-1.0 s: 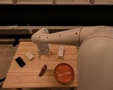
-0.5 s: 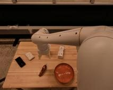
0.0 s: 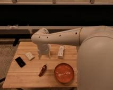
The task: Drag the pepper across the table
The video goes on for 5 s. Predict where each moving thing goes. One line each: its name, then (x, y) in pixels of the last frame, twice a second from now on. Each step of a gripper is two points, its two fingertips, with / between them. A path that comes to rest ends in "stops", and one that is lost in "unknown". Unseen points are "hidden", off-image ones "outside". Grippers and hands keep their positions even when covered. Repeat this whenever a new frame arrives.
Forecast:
robot's right gripper: (40, 59)/(51, 58) (40, 59)/(51, 58) (40, 59)/(51, 58) (40, 59)/(51, 58) (40, 59)/(51, 58) (40, 59)/(51, 58) (40, 59)/(51, 58) (39, 60)/(50, 59) (35, 66)/(46, 65) (35, 70)/(46, 69) (35, 71)/(45, 70)

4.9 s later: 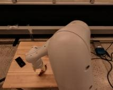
robot's right gripper: (35, 71)/(46, 70) (36, 69)/(46, 68) (37, 68)/(47, 67) (39, 67)/(48, 67) (41, 66)/(47, 67) (44, 66)/(45, 66) (43, 65)/(44, 65) (42, 63)/(43, 63) (41, 62)/(42, 62) (39, 60)/(42, 60) (35, 58)/(45, 59)

